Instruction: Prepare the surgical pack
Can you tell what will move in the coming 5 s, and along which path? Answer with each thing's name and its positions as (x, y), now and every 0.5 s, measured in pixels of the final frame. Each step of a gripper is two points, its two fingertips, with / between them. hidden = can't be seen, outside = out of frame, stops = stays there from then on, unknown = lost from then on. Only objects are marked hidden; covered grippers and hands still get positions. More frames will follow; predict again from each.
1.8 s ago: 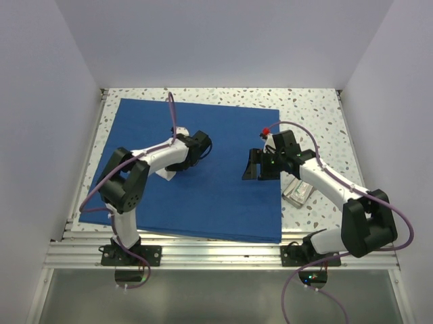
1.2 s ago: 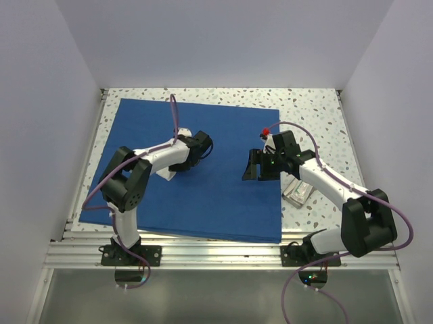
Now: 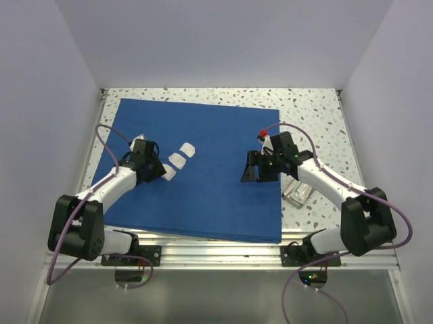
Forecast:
white gauze pad: (168, 172) (168, 172) (168, 172) (167, 172) (166, 172) (173, 173) (194, 188) (197, 194) (204, 191) (241, 177) (301, 184)
robot's left gripper: (157, 175)/(164, 172) (156, 174)/(163, 170) (156, 175)/(161, 172) (157, 172)/(159, 171) (157, 171)/(157, 171) (169, 169)/(169, 169) (188, 182)/(188, 182) (191, 189)/(191, 189) (193, 188)/(193, 188) (182, 168)/(191, 168) (184, 174)/(193, 173)
robot's right gripper: (242, 180)/(256, 180) (242, 180)/(256, 180) (242, 181)/(256, 181) (241, 181)/(256, 181) (241, 182)/(256, 181) (227, 186)/(241, 182) (210, 193)/(215, 183) (200, 198)/(203, 190) (197, 193)/(197, 193) (250, 165)/(250, 165) (300, 175)/(300, 175)

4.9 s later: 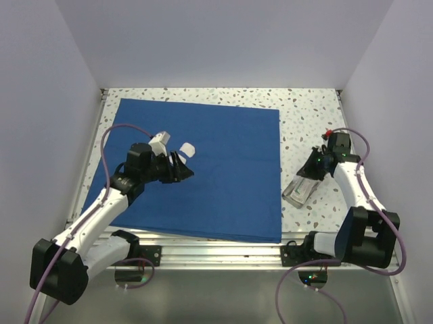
white gauze pad: (301, 182) (298, 191) (298, 190) (299, 193) stops
robot's left gripper: (183, 173)/(193, 173) (187, 173)/(196, 173) (189, 173)/(197, 173) (188, 173)/(197, 172) (184, 173)/(194, 172) (181, 168)/(192, 166) (170, 161)/(180, 157) (168, 160)/(174, 157) (169, 161)/(174, 159) (169, 160)/(173, 158) (172, 153)/(172, 153)
robot's right gripper: (298, 174)/(298, 174) (293, 187)/(293, 187) (294, 182)/(294, 182) (294, 186)/(299, 191) (298, 179)/(308, 187) (298, 190)/(298, 190) (278, 161)/(292, 166) (264, 171)/(276, 174) stops

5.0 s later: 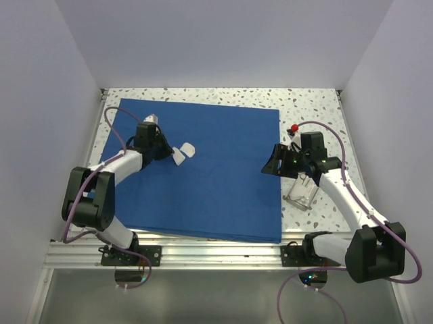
white gauze pad: (178, 156) (184, 149) (188, 148) (188, 148) (188, 149) (188, 149) (188, 149) (188, 149) (189, 149) (195, 158) (203, 168)
white gauze pad: (187, 150) (187, 150) (187, 150) (187, 150) (187, 150) (187, 150) (188, 150) (188, 150) (188, 150) (195, 158) (203, 168)
robot's left gripper: (173, 151)/(173, 151) (179, 143)/(179, 143) (183, 142)/(183, 142) (185, 145)/(185, 145) (183, 146)/(183, 146) (177, 146)/(182, 144) (177, 149)/(183, 146) (182, 147)/(184, 146) (183, 147)/(183, 147) (186, 134)/(186, 134) (201, 155)/(201, 155)
robot's right gripper: (262, 170)/(275, 173) (262, 170)/(274, 173) (262, 171)/(274, 173) (261, 171)/(274, 174) (261, 171)/(273, 174) (261, 172)/(273, 174) (260, 172)/(273, 174) (260, 172)/(273, 175) (260, 173)/(272, 175) (256, 173)/(269, 175) (223, 177)/(235, 170)

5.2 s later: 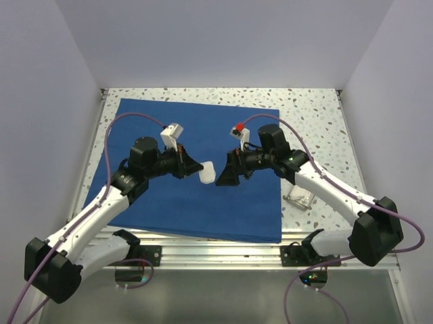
white gauze pad: (207, 172) (209, 182) (211, 187) (271, 168) (307, 184) stops
white gauze pad: (207, 173) (209, 183) (211, 188) (271, 168) (307, 184) stops
robot's left gripper: (203, 166)/(203, 166) (205, 175)/(205, 175) (204, 177)/(207, 178) (191, 163)/(203, 166) (192, 170)/(204, 173) (194, 172)/(204, 174) (194, 173)/(204, 175) (187, 170)/(194, 169) (169, 171)/(169, 171) (169, 171)/(169, 171) (169, 165)/(170, 165)
robot's right gripper: (216, 184)/(225, 175) (207, 189)/(214, 182) (206, 186)/(207, 186) (281, 161)/(281, 161) (303, 184)/(303, 184) (302, 185)/(309, 189) (309, 178)/(315, 181) (267, 154)/(280, 157) (245, 148)/(245, 148) (246, 153)/(246, 153) (263, 153)/(266, 154)

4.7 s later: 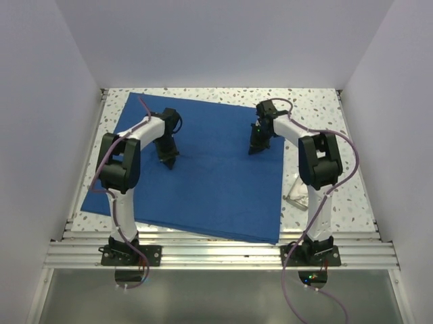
white gauze pad: (299, 194) (299, 194) (299, 194) (296, 187) (288, 166) (240, 163) (207, 165) (199, 167) stops
white gauze pad: (309, 185) (309, 185) (309, 185) (306, 180) (297, 158) (250, 156) (218, 158) (211, 161) stops
white gauze pad: (309, 185) (309, 185) (309, 185) (306, 180) (297, 158) (250, 156) (218, 158) (211, 161) stops
metal instrument tray: (306, 185) (306, 185) (306, 185) (304, 182) (295, 159) (248, 157) (216, 159) (207, 162) stops
robot's left gripper: (170, 168)/(170, 168) (164, 159)/(171, 158) (174, 155)/(182, 153) (173, 156)/(181, 155) (173, 155)/(180, 154) (161, 149)/(170, 147) (158, 151)/(167, 150) (158, 153)/(167, 151) stops
robot's right gripper: (251, 154)/(251, 154) (289, 141)/(308, 149) (319, 173)/(330, 181) (320, 179)/(320, 179) (323, 157)/(323, 157) (263, 153)/(263, 153) (229, 159)/(229, 159) (227, 164)/(227, 164) (224, 164)/(224, 164) (219, 165)/(222, 167) (225, 164)/(244, 175)

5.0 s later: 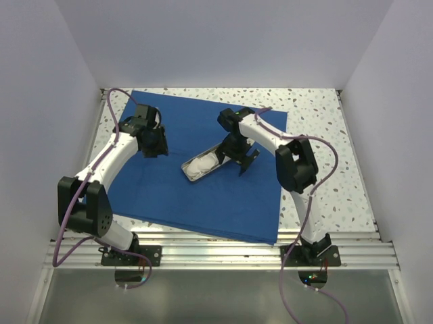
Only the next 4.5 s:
robot's left gripper: (157, 155)/(167, 154) (161, 157)/(164, 156) (160, 169)/(160, 169) (161, 168)/(161, 168) (160, 159)/(163, 158) (164, 160)/(167, 158) (164, 160)/(167, 159) stops
robot's right gripper: (223, 164)/(241, 175) (251, 158)/(271, 163) (253, 131)/(253, 131) (263, 148)/(263, 148) (264, 161)/(287, 166) (264, 209)/(285, 221) (259, 226)/(278, 238) (257, 231)/(274, 240) (257, 233)/(265, 237) (247, 194)/(248, 194)

